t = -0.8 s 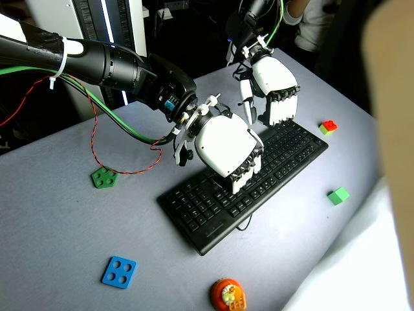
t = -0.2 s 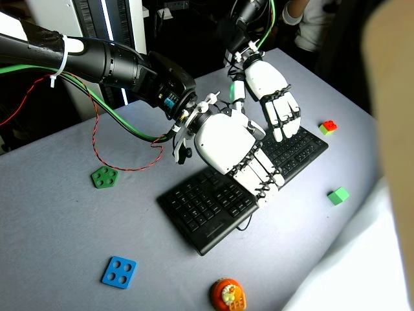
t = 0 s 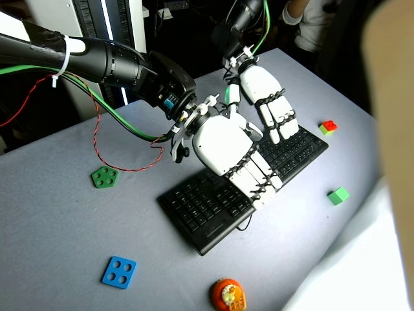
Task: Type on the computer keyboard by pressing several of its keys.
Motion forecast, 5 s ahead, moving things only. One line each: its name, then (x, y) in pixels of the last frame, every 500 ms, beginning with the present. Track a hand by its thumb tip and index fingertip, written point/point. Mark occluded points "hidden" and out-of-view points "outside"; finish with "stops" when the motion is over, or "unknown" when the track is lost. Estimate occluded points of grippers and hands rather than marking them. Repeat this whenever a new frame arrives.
left white robot hand: (260, 137)/(279, 186) (262, 129)/(280, 175) (257, 131)/(266, 174) (253, 133)/(252, 174) (254, 132)/(249, 171) (254, 131)/(248, 170) (255, 130)/(255, 172) (257, 122)/(259, 165) (259, 114)/(263, 159) (258, 109)/(264, 151) (256, 107)/(264, 144)
right white robot hand: (234, 121)/(276, 142) (238, 120)/(280, 145) (237, 122)/(275, 149) (235, 124)/(271, 152) (237, 125)/(271, 153) (238, 126)/(272, 153) (240, 126)/(274, 154) (245, 124)/(280, 154) (250, 123)/(285, 154) (251, 122)/(288, 152) (250, 121)/(288, 150)

